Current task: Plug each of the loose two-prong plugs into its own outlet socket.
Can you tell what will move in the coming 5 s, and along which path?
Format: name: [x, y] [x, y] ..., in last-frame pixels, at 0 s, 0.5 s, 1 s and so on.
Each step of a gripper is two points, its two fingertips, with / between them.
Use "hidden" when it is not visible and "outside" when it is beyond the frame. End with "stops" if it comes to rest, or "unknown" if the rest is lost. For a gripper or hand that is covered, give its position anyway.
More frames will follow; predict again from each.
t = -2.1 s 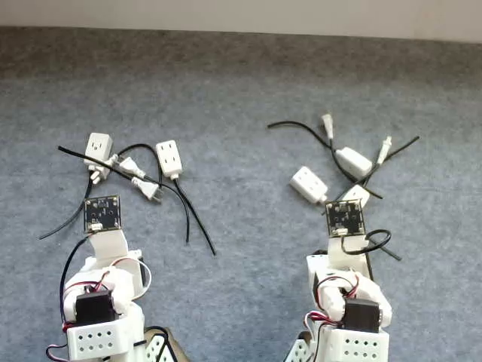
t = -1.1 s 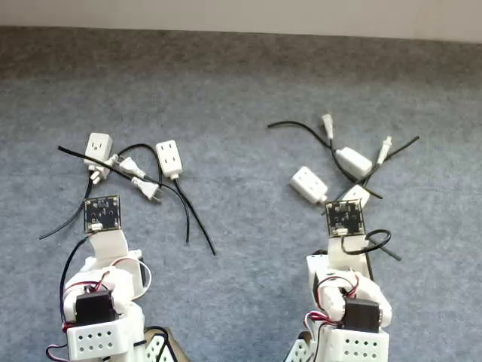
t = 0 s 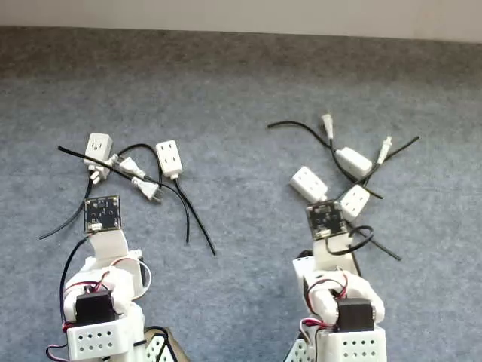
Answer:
white outlet socket with black cord: [171, 164] [171, 164] [171, 164] [171, 164] [171, 165] [170, 166] [188, 163] [210, 158] [232, 154] [234, 161] [235, 163]
right gripper: [306, 252]/[337, 248] [308, 209]/[348, 204] [311, 165]/[359, 161] [220, 171]/[257, 164] [175, 170]/[204, 163] [162, 165]/[185, 159] [178, 158]/[199, 156] [202, 151]/[222, 154] [225, 143]/[246, 152] [220, 126]/[251, 132] [220, 92]/[262, 93]

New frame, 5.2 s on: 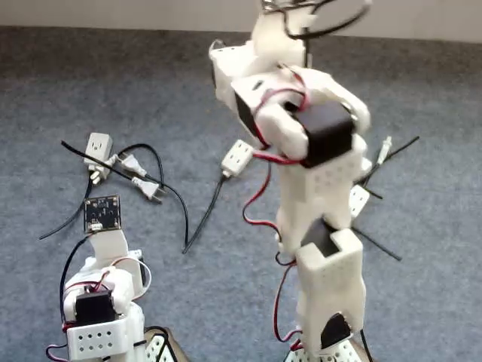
left gripper: [110, 259]/[127, 256] [112, 259]/[129, 256] [143, 256]/[160, 259] [104, 194]/[126, 194] [75, 179]/[105, 172] [93, 194]/[124, 187] [130, 206]/[158, 199] [141, 204]/[167, 193] [152, 204]/[175, 191] [139, 202]/[160, 186] [138, 201]/[160, 184]
right gripper: [223, 69]/[271, 68] [287, 32]/[349, 15] [479, 247]/[480, 245] [429, 265]/[480, 231] [346, 199]/[398, 185] [313, 202]/[355, 201] [286, 222]/[325, 216] [285, 223]/[323, 216] [285, 221]/[322, 215] [274, 228]/[311, 219] [274, 228]/[311, 219]

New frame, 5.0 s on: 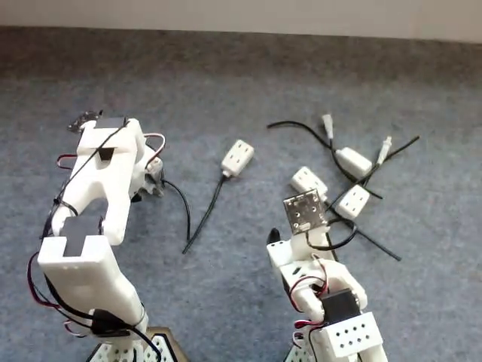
white two-prong plug with black cord: [146, 183] [146, 182] [146, 179] [146, 164] [175, 136] [174, 135] [183, 143] [200, 154] [198, 152] stops
left gripper: [138, 201]/[160, 184] [139, 199]/[159, 183] [141, 191]/[154, 180] [141, 176]/[155, 167] [170, 146]/[185, 137] [170, 144]/[183, 133] [180, 149]/[191, 136] [195, 156]/[209, 146] [194, 153]/[208, 143] stops
right gripper: [274, 228]/[311, 219] [274, 228]/[311, 219] [274, 228]/[311, 219] [274, 228]/[311, 219] [274, 228]/[311, 219] [274, 228]/[311, 219] [271, 225]/[308, 216] [255, 208]/[292, 197] [244, 186]/[279, 174] [235, 173]/[268, 160] [228, 165]/[259, 152]

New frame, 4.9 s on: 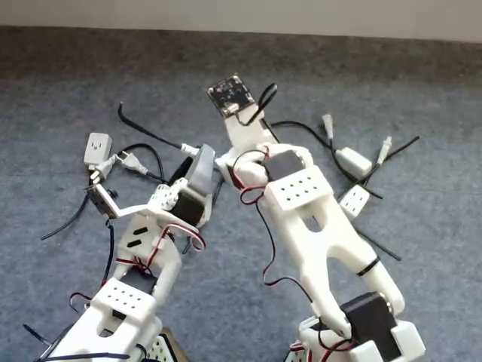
white two-prong plug with black cord: [197, 153] [193, 155] [215, 167] [208, 163] [202, 159] [199, 157] [202, 158] [200, 157] [197, 155] [206, 161] [203, 158]
left gripper: [192, 155]/[206, 145] [192, 145]/[201, 141] [221, 155]/[229, 152] [210, 151]/[219, 149] [200, 148]/[208, 145] [195, 146]/[204, 143] [199, 148]/[208, 144] [198, 146]/[206, 143] [194, 144]/[202, 140] [206, 148]/[214, 144] [201, 148]/[210, 143]
right gripper: [228, 167]/[260, 154] [227, 158]/[258, 144] [237, 142]/[270, 131] [237, 153]/[268, 141] [237, 165]/[267, 151] [236, 172]/[265, 157] [232, 172]/[261, 156] [229, 171]/[257, 154] [226, 167]/[254, 151] [235, 152]/[266, 139] [263, 138]/[297, 130]

